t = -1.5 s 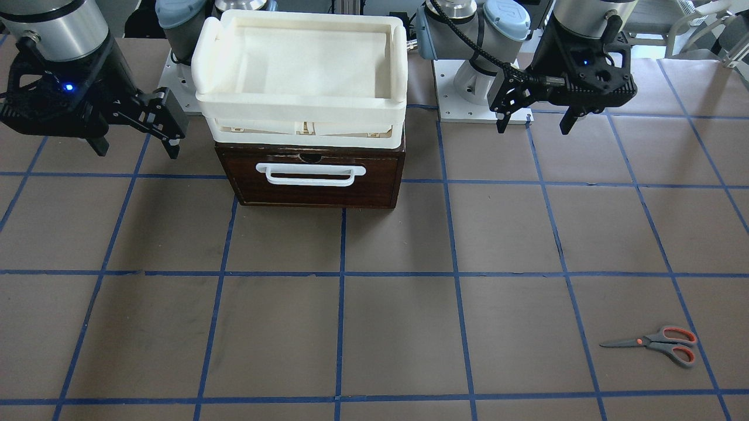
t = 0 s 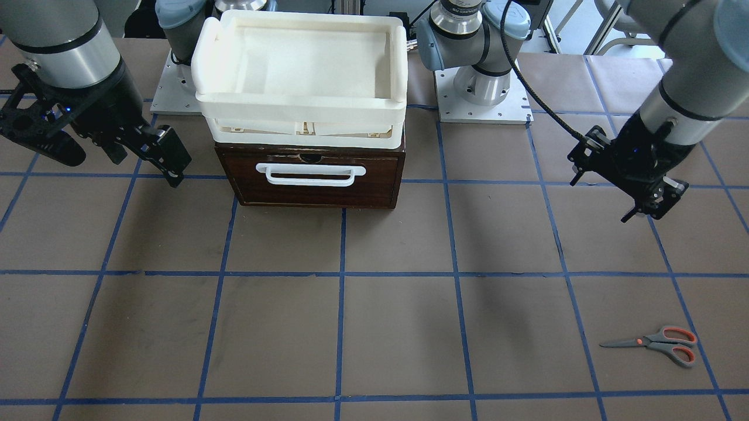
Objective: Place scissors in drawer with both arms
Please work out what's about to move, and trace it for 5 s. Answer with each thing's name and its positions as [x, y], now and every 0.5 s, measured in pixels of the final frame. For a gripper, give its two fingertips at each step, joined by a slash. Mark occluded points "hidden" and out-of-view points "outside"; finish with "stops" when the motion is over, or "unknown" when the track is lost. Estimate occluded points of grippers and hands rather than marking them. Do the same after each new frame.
robot's left gripper: [622, 218]/[575, 185] [651, 273]/[624, 234] [649, 307]/[631, 265] [649, 316]/[640, 273] [653, 341]/[639, 299] [660, 356]/[646, 315] [658, 357]/[645, 319] [654, 352]/[644, 323] [650, 349]/[643, 328] [652, 346]/[647, 330] [651, 341]/[648, 332]
robot's right gripper: [178, 180]/[126, 157] [225, 208]/[192, 170] [264, 219]/[241, 176] [291, 226]/[279, 182] [305, 225]/[300, 180] [312, 220]/[309, 175] [310, 214]/[309, 169] stops

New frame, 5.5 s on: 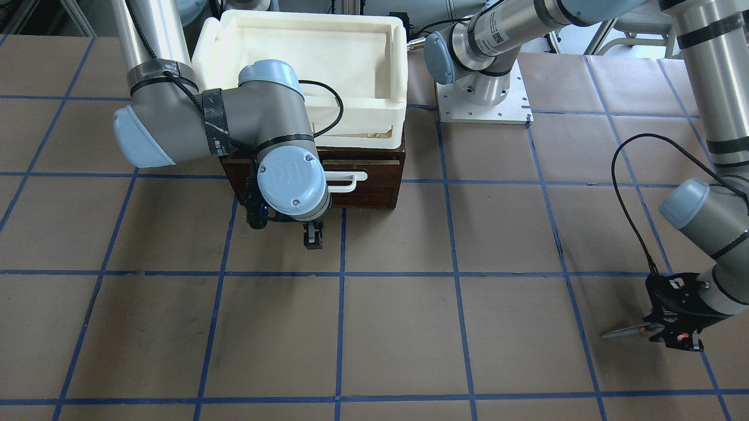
orange and grey scissors: [658, 332] [656, 327] [655, 324] [655, 323] [656, 322] [657, 321] [658, 320] [659, 318] stops
wooden drawer with white handle: [311, 146] [311, 152] [311, 157] [311, 162] [311, 167] [310, 173] [310, 179] [309, 185] [308, 191] [307, 197] [306, 200]
robot's left gripper: [650, 338]/[646, 324] [647, 337]/[637, 303] [647, 328]/[636, 294] [646, 329]/[635, 295] [647, 330]/[636, 297] [652, 328]/[643, 298] [654, 326]/[647, 305] stops
robot's right gripper: [315, 225]/[314, 182] [317, 234]/[315, 191] [318, 242]/[313, 198] [318, 249]/[312, 205] [321, 259]/[313, 215] [321, 266]/[313, 222] [322, 276]/[313, 232] [320, 282]/[311, 238] [321, 291]/[311, 246] [315, 296]/[305, 251] [316, 301]/[305, 256]

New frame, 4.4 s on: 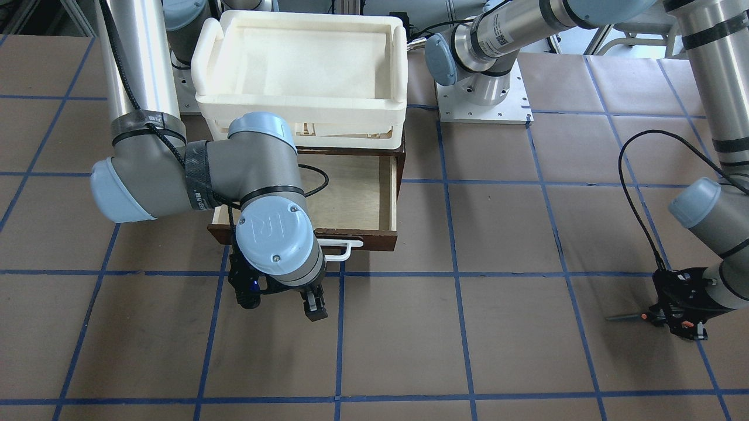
orange and grey scissors: [659, 318] [662, 316] [665, 313] [668, 311] [605, 279] [541, 245] [476, 212] [416, 195] [366, 185] [346, 190] [336, 195]
robot's left gripper: [656, 324]/[651, 310] [654, 323]/[649, 309] [659, 322]/[654, 309] [666, 318]/[662, 304] [644, 294]/[639, 279] [592, 252]/[588, 236] [475, 219]/[472, 203] [398, 194]/[394, 179] [364, 189]/[360, 176] [343, 197]/[339, 184] [332, 202]/[328, 189]
robot's right gripper: [316, 295]/[306, 250] [316, 300]/[304, 255] [317, 307]/[306, 261] [318, 309]/[306, 263] [315, 303]/[302, 256] [271, 290]/[250, 242] [224, 268]/[184, 229] [172, 220]/[114, 197] [156, 177]/[93, 158] [161, 164]/[93, 153] [162, 158]/[94, 147]

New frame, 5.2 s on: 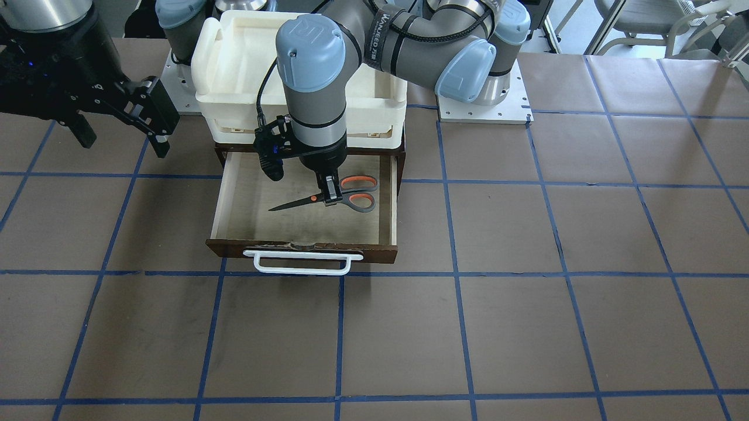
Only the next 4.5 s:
robot's left gripper: [330, 202]/[327, 189] [330, 205]/[326, 192] [327, 205]/[323, 193] [319, 207]/[315, 189] [314, 212]/[308, 185] [327, 218]/[317, 189] [395, 220]/[366, 187] [459, 192]/[407, 164] [531, 145]/[471, 130] [547, 127]/[485, 116]
robot's right gripper: [164, 153]/[95, 143] [168, 150]/[101, 141] [185, 152]/[122, 144] [187, 151]/[124, 143] [188, 151]/[125, 143] [196, 150]/[132, 142] stops

